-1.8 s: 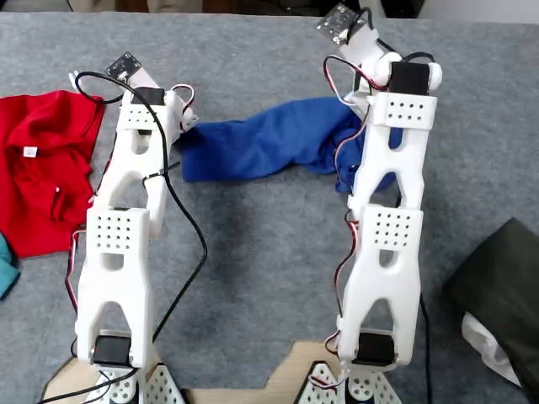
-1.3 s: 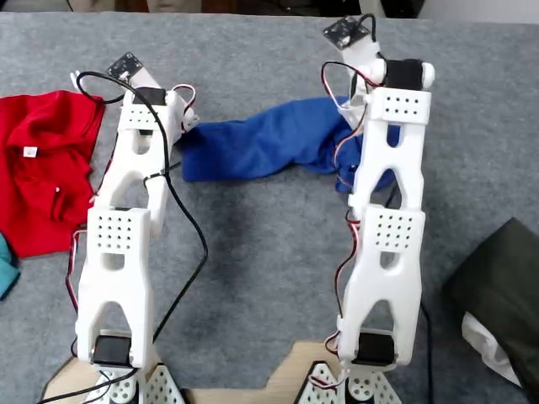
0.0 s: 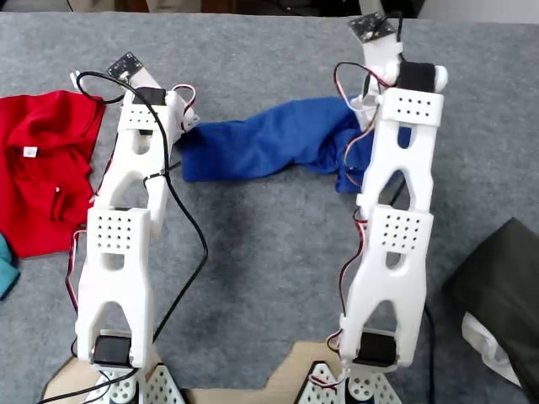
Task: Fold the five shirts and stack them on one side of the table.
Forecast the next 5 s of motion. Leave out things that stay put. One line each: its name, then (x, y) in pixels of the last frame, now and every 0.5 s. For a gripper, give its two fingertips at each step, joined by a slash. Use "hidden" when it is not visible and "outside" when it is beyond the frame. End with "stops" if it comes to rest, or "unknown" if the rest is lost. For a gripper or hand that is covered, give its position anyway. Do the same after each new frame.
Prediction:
blue T-shirt: (301, 143) (312, 140) (323, 136) (328, 130) (327, 128) (320, 122) (313, 121) (305, 129) (296, 136) (295, 152) (293, 153)
left gripper: (184, 133)/(175, 137) (177, 129)/(165, 137) (175, 126)/(160, 137) (190, 127)/(175, 137) (189, 124)/(183, 128) (176, 100)/(168, 104) (161, 86)/(154, 90) (146, 89)/(138, 93) (131, 93)/(123, 96) (159, 109)/(143, 120) (164, 120)/(134, 126)
right gripper: (379, 130)/(387, 125) (404, 102)/(412, 100) (430, 80)/(439, 78) (457, 76)/(466, 76) (459, 72)/(468, 72) (467, 54)/(476, 54) (470, 41)/(479, 41) (463, 35)/(473, 35) (456, 29)/(467, 29) (446, 81)/(455, 81) (463, 96)/(472, 97)

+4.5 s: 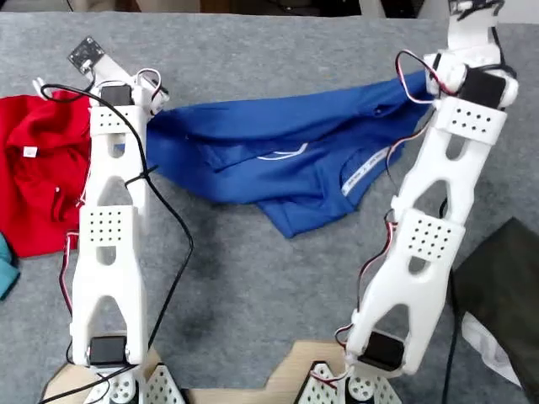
blue T-shirt: (295, 152) (293, 153) (292, 153) (292, 153) (292, 153) (292, 153) (292, 153) (290, 159) (288, 166) (288, 174) (288, 174)
left gripper: (159, 109)/(143, 120) (164, 120)/(134, 126) (201, 126)/(168, 128) (232, 129)/(205, 129) (231, 119)/(214, 122) (243, 126)/(218, 127) (271, 164)/(246, 160) (262, 189)/(246, 185) (251, 210)/(242, 208) (265, 230)/(255, 227) (264, 213)/(248, 211)
right gripper: (446, 81)/(455, 81) (463, 96)/(472, 97) (465, 103)/(473, 104) (461, 106)/(469, 106) (461, 106)/(469, 107) (459, 107)/(468, 108) (463, 108)/(471, 108) (471, 110)/(479, 111) (478, 113)/(486, 114) stops

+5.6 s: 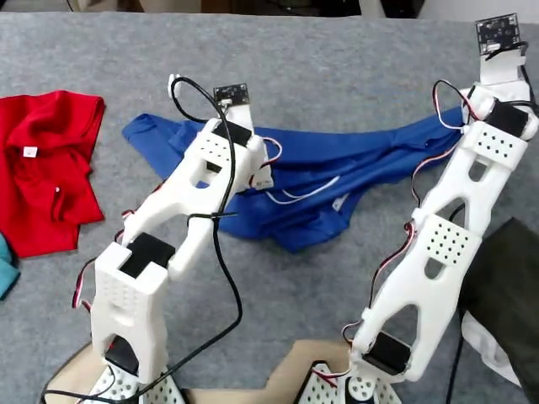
blue T-shirt: (288, 174) (288, 174) (288, 174) (287, 173) (288, 163) (286, 157) (286, 123) (300, 94) (284, 119) (277, 213) (251, 252)
left gripper: (263, 192)/(239, 192) (259, 191)/(242, 191) (254, 190)/(244, 190) (254, 184)/(247, 185) (253, 141)/(246, 143) (245, 122)/(237, 124) (232, 13)/(222, 12) (156, 3)/(145, 3) (52, 19)/(40, 25) (71, 77)/(60, 83) (96, 118)/(85, 122)
right gripper: (478, 114)/(486, 114) (478, 114)/(486, 114) (478, 114)/(486, 114) (478, 114)/(486, 114) (471, 113)/(479, 114) (466, 114)/(474, 114) (474, 93)/(483, 93) (524, 21)/(535, 21) outside outside outside

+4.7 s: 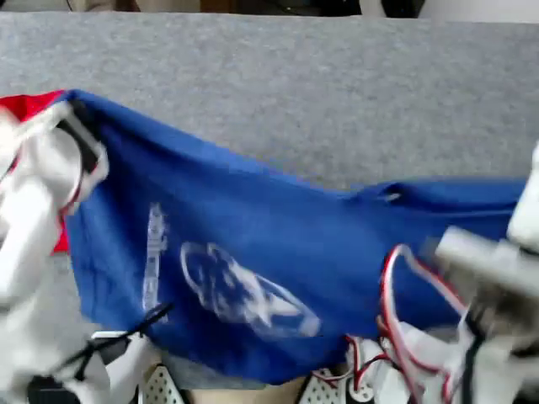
blue T-shirt: (274, 251) (236, 253) (206, 255) (206, 257) (206, 257) (206, 257) (206, 257) (206, 257) (206, 257) (206, 257) (229, 221)
left gripper: (79, 101)/(67, 106) (107, 130)/(97, 133) (129, 155)/(121, 158) (130, 169)/(122, 172) (135, 178)/(127, 182) (135, 178)/(127, 182) (135, 178)/(127, 182) (135, 178)/(127, 182) (135, 178)/(127, 182) (135, 178)/(127, 182) (144, 137)/(134, 140)
right gripper: outside outside (344, 158)/(378, 132) (303, 193)/(328, 171) (285, 200)/(307, 179) (281, 204)/(302, 186) (278, 209)/(298, 193) (275, 211)/(292, 200) (275, 210)/(284, 205) (279, 201)/(287, 197) (322, 103)/(333, 96)

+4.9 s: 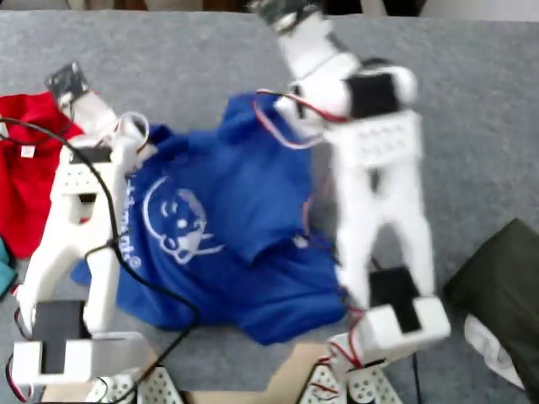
blue T-shirt: (221, 229) (261, 189) (316, 177) (322, 161) (322, 165) (316, 189) (291, 183) (265, 156) (266, 146) (268, 167) (273, 190)
left gripper: (148, 152)/(140, 156) (126, 74)/(113, 77) (85, 81)/(69, 87) (73, 88)/(59, 98) (70, 117)/(56, 127) (47, 158)/(34, 167) (125, 127)/(113, 134) (120, 66)/(110, 66) (141, 67)/(132, 69) (145, 100)/(136, 102) (150, 149)/(141, 150)
right gripper: (296, 114)/(307, 108) (424, 57)/(438, 48) (532, 105)/(537, 97) (533, 101)/(537, 93) (533, 73)/(537, 65) (531, 67)/(537, 61) (476, 10)/(489, 7) (404, 19)/(415, 15) (383, 31)/(393, 27) (378, 56)/(388, 51) (374, 103)/(384, 98)

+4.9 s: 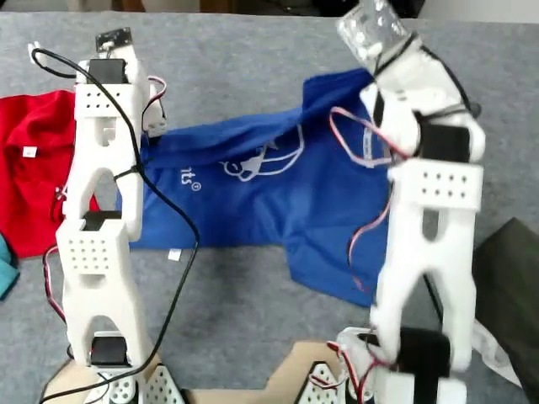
blue T-shirt: (274, 187) (269, 200) (269, 205) (269, 206) (269, 207) (268, 207) (268, 207) (268, 207) (268, 206) stops
left gripper: (151, 143)/(141, 144) (148, 175)/(139, 176) (144, 219)/(135, 219) (145, 237)/(136, 237) (140, 237)/(130, 237) (141, 235)/(118, 238) (118, 206)/(84, 215) (146, 159)/(115, 170) (169, 152)/(143, 159) (158, 140)/(133, 145) (155, 125)/(127, 131)
right gripper: (376, 87)/(386, 82) (367, 167)/(377, 162) (374, 216)/(384, 211) (376, 254)/(386, 249) (373, 272)/(383, 267) (370, 280)/(399, 253) (366, 259)/(412, 219) (383, 198)/(423, 163) (381, 159)/(409, 142) (386, 157)/(407, 144) (390, 144)/(414, 133)

